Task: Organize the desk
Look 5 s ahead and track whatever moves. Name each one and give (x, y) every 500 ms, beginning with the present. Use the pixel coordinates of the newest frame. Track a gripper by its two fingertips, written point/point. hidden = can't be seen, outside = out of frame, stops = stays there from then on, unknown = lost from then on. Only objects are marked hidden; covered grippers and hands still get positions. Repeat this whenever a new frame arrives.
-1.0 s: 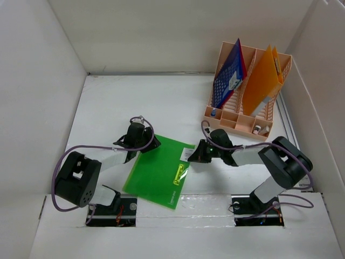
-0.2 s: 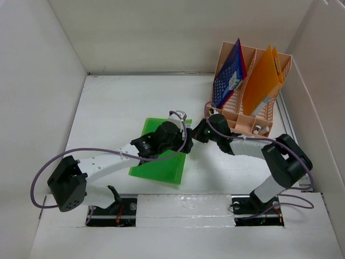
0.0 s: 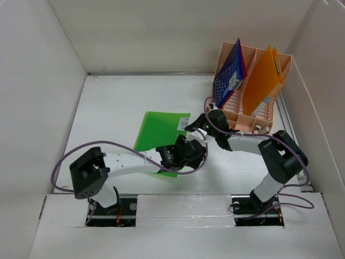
green plastic folder: (161, 144) (160, 128) (161, 128) (163, 129) (160, 131) (161, 131) (159, 132) (166, 120) (194, 86) (238, 57) (235, 60)
robot's left gripper: (183, 150)/(197, 158) (175, 149)/(186, 156) (168, 146)/(178, 151) (170, 148)/(174, 150) (171, 148)/(173, 148) (174, 147)/(175, 148) (171, 147)/(174, 148) (163, 132)/(176, 134) (150, 130)/(166, 129) (160, 135)/(176, 135) (160, 136)/(175, 136)
robot's right gripper: (186, 128)/(186, 128) (186, 122)/(186, 122) (186, 124)/(186, 124) (187, 125)/(187, 125) (184, 125)/(191, 130) (172, 136)/(180, 139) (168, 137)/(170, 138) (174, 126)/(175, 126) (193, 94)/(195, 94) (236, 72)/(239, 73) (235, 70)/(237, 71)

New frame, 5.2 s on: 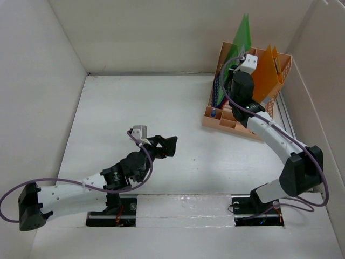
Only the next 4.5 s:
green plastic folder: (233, 62) (232, 61) (230, 65) (230, 66) (229, 68) (228, 72) stops
robot's left gripper: (160, 136)/(176, 136) (161, 137)/(177, 137) (161, 137)/(178, 137) (165, 139)/(181, 140) (166, 138)/(183, 140) (168, 138)/(186, 140) (170, 132)/(188, 133) (167, 123)/(185, 123) (128, 114)/(145, 108) (130, 115)/(148, 110)
robot's right gripper: (230, 73)/(232, 73) (227, 73)/(229, 74) (223, 77)/(225, 78) (224, 79)/(226, 80) (227, 79)/(229, 80) (215, 83)/(228, 88) (212, 73)/(231, 78) (182, 99)/(196, 85) (181, 112)/(191, 92) (185, 114)/(195, 93)

